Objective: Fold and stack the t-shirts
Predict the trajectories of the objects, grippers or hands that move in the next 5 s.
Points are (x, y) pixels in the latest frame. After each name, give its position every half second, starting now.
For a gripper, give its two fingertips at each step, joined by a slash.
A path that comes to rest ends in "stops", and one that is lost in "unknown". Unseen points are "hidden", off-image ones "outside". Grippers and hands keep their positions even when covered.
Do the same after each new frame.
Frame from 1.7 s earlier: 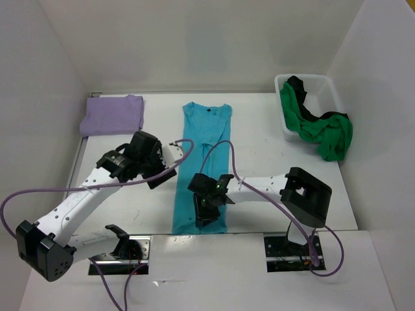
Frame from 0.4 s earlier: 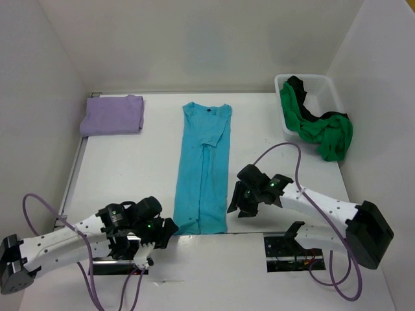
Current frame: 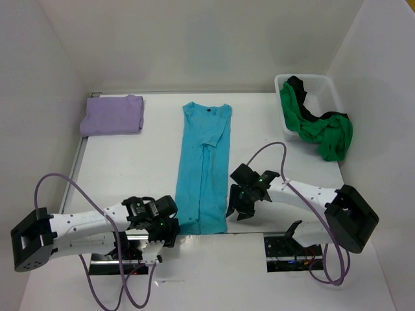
turquoise t-shirt: (203, 170) (203, 170) (203, 170) (204, 163) (205, 153) (205, 148) (207, 144) stops
robot's left gripper: (180, 231)/(169, 232) (179, 230)/(179, 230) (183, 227)/(183, 227) (184, 226)/(184, 226) (188, 183)/(188, 183) (189, 156)/(189, 156) (192, 145)/(192, 145) (191, 142)/(191, 145) (185, 139)/(185, 142) (180, 134)/(181, 149) (191, 171)/(183, 190)
robot's right gripper: (227, 216)/(237, 219) (224, 219)/(234, 222) (220, 228)/(226, 229) (221, 228)/(221, 228) (217, 191)/(217, 191) (222, 162)/(222, 162) (226, 154)/(226, 154) (231, 147)/(236, 149) (223, 145)/(223, 145) (219, 147)/(219, 147) (228, 155)/(239, 159)

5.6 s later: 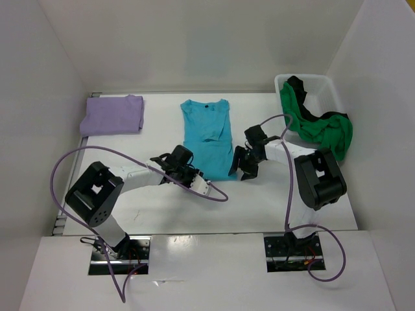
turquoise t-shirt: (208, 142) (208, 142) (208, 154) (212, 169) (218, 178) (220, 171) (215, 163) (209, 157) stops
robot's left gripper: (193, 176)/(191, 181) (192, 178)/(192, 178) (187, 189)/(187, 189) (183, 187)/(183, 187) (198, 162)/(198, 162) (204, 148)/(204, 148) (197, 140)/(197, 140) (181, 132)/(188, 139) (170, 125)/(184, 137) (173, 147)/(183, 155) (169, 150)/(180, 156)
robot's right gripper: (229, 175)/(240, 179) (229, 178)/(229, 178) (225, 185)/(225, 185) (223, 211)/(223, 211) (243, 180)/(243, 180) (246, 163)/(246, 163) (242, 144)/(245, 147) (231, 141)/(231, 141) (226, 138)/(226, 138) (223, 134)/(227, 135) (223, 143)/(228, 144)

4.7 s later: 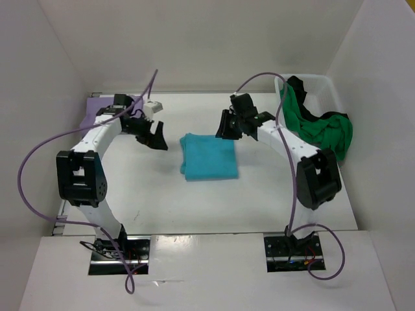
turquoise t-shirt: (209, 157) (209, 157) (209, 157) (213, 157) (186, 142) (157, 121) (127, 106) (112, 105) (107, 105) stops
robot's left gripper: (157, 143)/(168, 149) (174, 155)/(186, 159) (182, 156)/(195, 160) (197, 160)/(197, 160) (168, 134)/(168, 134) (140, 108)/(140, 108) (106, 95)/(106, 95) (96, 101)/(96, 101) (78, 98)/(97, 106) (97, 97)/(114, 102) (148, 110)/(159, 121)
robot's right gripper: (217, 136)/(223, 137) (225, 145)/(231, 146) (231, 144)/(237, 145) (235, 139)/(241, 141) (239, 131)/(245, 134) (238, 130)/(244, 133) (237, 133)/(243, 136) (231, 135)/(239, 137) (229, 134)/(240, 137) (238, 126)/(255, 131) (292, 113)/(311, 121)

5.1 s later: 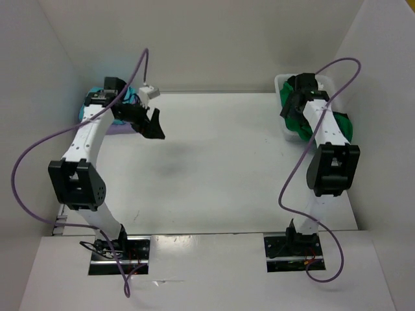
green t-shirt: (318, 128) (318, 128) (311, 106) (275, 95) (213, 128) (184, 146) (187, 148) (190, 150) (181, 143) (181, 145) (198, 163)
robot's left gripper: (154, 128)/(164, 136) (150, 133)/(162, 141) (146, 132)/(159, 141) (140, 124)/(154, 135) (122, 121)/(140, 130) (132, 132)/(148, 144) (137, 165)/(152, 176) (153, 163)/(153, 163) (140, 64)/(140, 64) (215, 105)/(215, 105) (208, 120)/(211, 141)
robot's right gripper: (288, 118)/(306, 125) (299, 120)/(299, 120) (315, 73)/(315, 73) (333, 34)/(333, 34) (216, 72)/(216, 72) (222, 137)/(242, 137) (196, 153)/(214, 152) (198, 153)/(198, 153) (206, 140)/(209, 140) (243, 134)/(259, 140) (258, 133)/(276, 142)

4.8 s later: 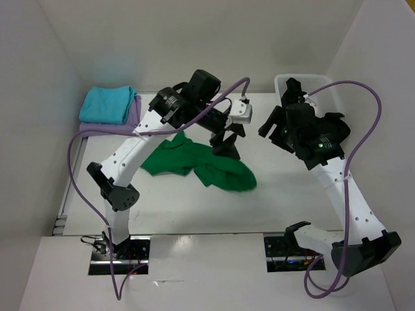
green t-shirt: (198, 163) (198, 163) (198, 164) (183, 143) (156, 118) (160, 162) (161, 175) (166, 177) (186, 185) stops
robot's left gripper: (245, 136)/(240, 157) (152, 131)/(165, 145) (140, 155)/(148, 159) (135, 128)/(135, 128) (117, 52)/(117, 52) (203, 129)/(206, 145) (133, 118)/(152, 132) (89, 167)/(110, 175) (84, 184)/(105, 189) (105, 169)/(122, 175) (111, 170)/(125, 175)
robot's right gripper: (260, 130)/(277, 140) (230, 150)/(250, 154) (225, 164)/(243, 165) (232, 156)/(232, 156) (221, 86)/(237, 88) (238, 118)/(259, 123) (209, 137)/(229, 138) (192, 168)/(194, 168) (217, 181)/(236, 181) (192, 162)/(205, 161) (186, 178)/(194, 175)

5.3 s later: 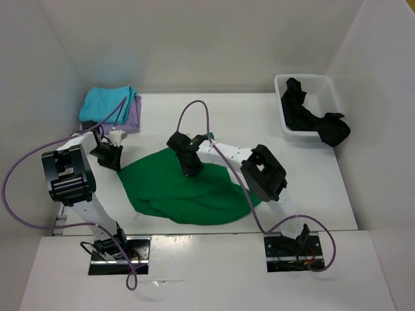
green t-shirt: (187, 186) (187, 186) (186, 182) (177, 161) (159, 129) (161, 130) (164, 132) (194, 154) (208, 165) (207, 165) (207, 153)
robot's left gripper: (118, 170)/(120, 170) (121, 169)/(121, 169) (121, 167)/(121, 167) (107, 113)/(107, 113) (119, 135)/(119, 135) (131, 164)/(131, 164) (130, 164)/(130, 164) (129, 166)/(129, 166) (138, 175)/(138, 175) (139, 179)/(139, 179) (137, 175)/(137, 175)
robot's right gripper: (191, 175)/(191, 175) (186, 173)/(196, 169) (188, 173)/(188, 173) (215, 83)/(215, 83) (235, 121)/(244, 122) (188, 148)/(207, 147) (197, 143)/(197, 143) (235, 178)/(253, 183) (205, 115)/(223, 118) (201, 126)/(215, 126) (206, 126)/(206, 126)

